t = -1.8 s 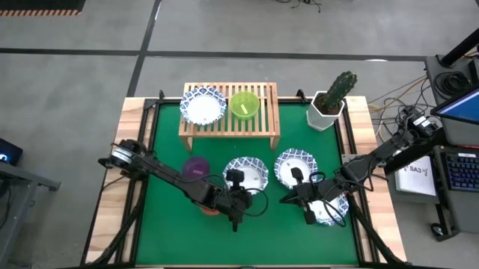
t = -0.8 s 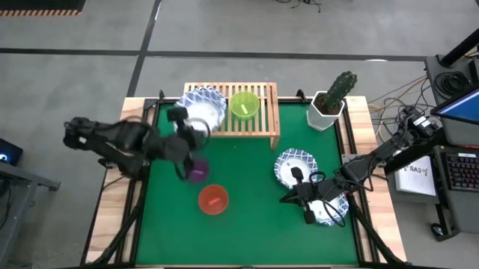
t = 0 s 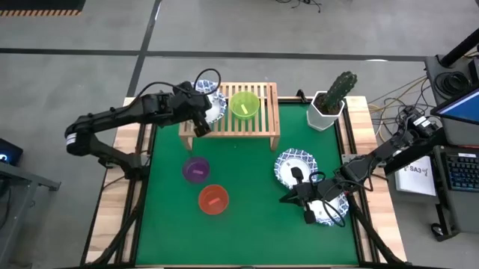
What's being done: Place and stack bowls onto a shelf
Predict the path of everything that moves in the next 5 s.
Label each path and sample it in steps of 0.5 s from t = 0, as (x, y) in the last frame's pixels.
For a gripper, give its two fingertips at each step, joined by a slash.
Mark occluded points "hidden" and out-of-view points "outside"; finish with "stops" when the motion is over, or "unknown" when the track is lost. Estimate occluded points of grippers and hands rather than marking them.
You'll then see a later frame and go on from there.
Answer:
purple plastic bowl: (196, 170) (196, 170) (196, 170) (196, 170) (196, 170) (196, 170) (196, 170) (197, 169) (207, 163) (226, 140) (240, 108)
robot's left gripper: (207, 106)/(208, 107) (210, 104)/(213, 111) (211, 108)/(214, 117) (204, 162)/(204, 170) (191, 183)/(192, 192) (193, 175)/(194, 186) (196, 177)/(196, 185) (196, 183)/(196, 183) (204, 183)/(204, 183) (225, 157)/(225, 157) (245, 118)/(245, 118)
robot's right gripper: (279, 202)/(279, 202) (279, 202)/(279, 202) (279, 202)/(279, 202) (276, 193)/(276, 193) stops

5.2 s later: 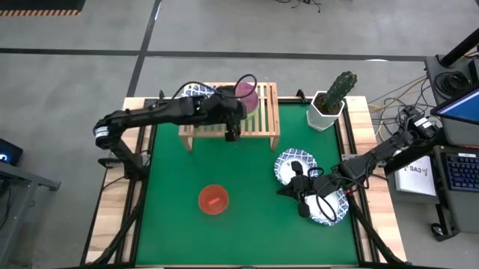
robot's left gripper: (245, 113)/(245, 113) (244, 107)/(244, 109) (240, 112)/(241, 118) (215, 185)/(215, 192) (206, 187)/(207, 193) (205, 187)/(205, 194) (199, 162)/(203, 168) (191, 168)/(193, 175) (189, 163)/(192, 170) stops
robot's right gripper: (277, 193)/(277, 193) (277, 193)/(277, 193) (277, 193)/(277, 193) (277, 193)/(277, 193) (276, 193)/(276, 193) (273, 192)/(273, 192) (255, 197)/(255, 197) (269, 191)/(269, 191) (269, 178)/(277, 175) (272, 173)/(276, 171) (273, 174)/(273, 174)

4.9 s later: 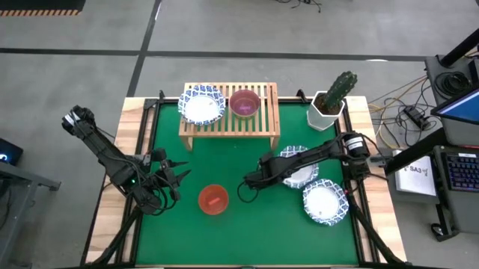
blue patterned paper bowl: (297, 167) (297, 167) (295, 167) (293, 167) (249, 179) (215, 129) (204, 98) (203, 101) stops
robot's left gripper: (189, 163)/(191, 169) (189, 163)/(191, 169) (189, 163)/(191, 169) (188, 161)/(191, 167) (185, 167)/(187, 174) (177, 163)/(180, 169) (177, 163)/(180, 169) (177, 163)/(180, 169) (178, 165)/(181, 172) (188, 194)/(190, 201) (198, 186)/(203, 197)
robot's right gripper: (274, 172)/(275, 172) (268, 178)/(268, 178) (276, 174)/(283, 170) (274, 175)/(275, 175) (251, 193)/(251, 192) (215, 149)/(215, 149) (210, 109)/(210, 109) (209, 113)/(210, 107) (218, 142)/(217, 136) (247, 206)/(246, 204) (264, 212)/(264, 210)

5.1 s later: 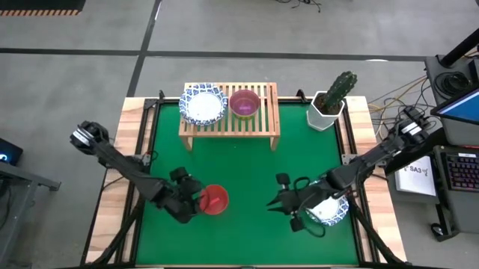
red plastic bowl: (213, 200) (213, 200) (218, 189) (231, 162) (235, 119) (238, 97) (243, 100) stops
robot's left gripper: (200, 184)/(205, 196) (203, 184)/(207, 193) (207, 190)/(207, 190) (222, 165)/(222, 165) (222, 99)/(222, 99) (225, 83)/(225, 83) (231, 80)/(232, 81) (236, 93)/(238, 96) (234, 157)/(234, 159) (219, 207)/(219, 210) (210, 183)/(210, 185)
robot's right gripper: (267, 210)/(266, 207) (273, 205)/(272, 202) (273, 205)/(272, 202) (274, 205)/(274, 202) (275, 204)/(274, 202) (275, 204)/(274, 201) (275, 204)/(274, 201) (275, 204)/(274, 201) (273, 200)/(273, 197) (272, 193)/(272, 190) (267, 201)/(269, 194)

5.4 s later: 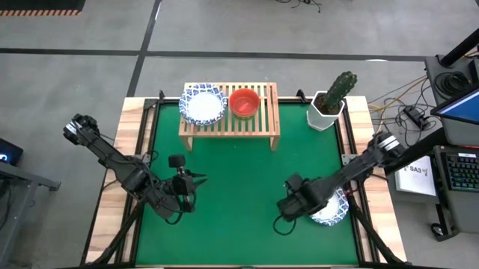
blue patterned paper bowl: (326, 203) (314, 201) (302, 199) (290, 197) (237, 153) (211, 115) (205, 96) (204, 99) (203, 101) stops
robot's left gripper: (206, 176)/(207, 178) (205, 176)/(206, 178) (205, 176)/(206, 178) (203, 178)/(203, 180) (197, 173)/(198, 176) (183, 187)/(183, 190) (182, 186)/(182, 189) (182, 185)/(182, 187) (182, 185)/(183, 188) (192, 198)/(193, 200) (221, 216)/(220, 219)
robot's right gripper: (294, 199)/(300, 195) (302, 202)/(308, 198) (305, 198)/(306, 198) (282, 209)/(282, 208) (232, 196)/(232, 196) (208, 116)/(208, 115) (209, 108)/(210, 103) (209, 112)/(210, 108) (208, 114)/(208, 113) (232, 160)/(232, 159) (261, 173)/(261, 172)

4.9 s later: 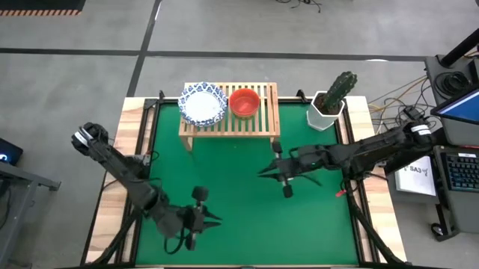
robot's left gripper: (221, 221)/(220, 224) (206, 185)/(206, 188) (192, 162)/(192, 164) (185, 155)/(185, 157) (187, 157)/(187, 159) stops
robot's right gripper: (256, 175)/(256, 174) (280, 170)/(280, 168) (289, 167)/(289, 166) (297, 167)/(297, 166) (302, 159)/(302, 158) stops

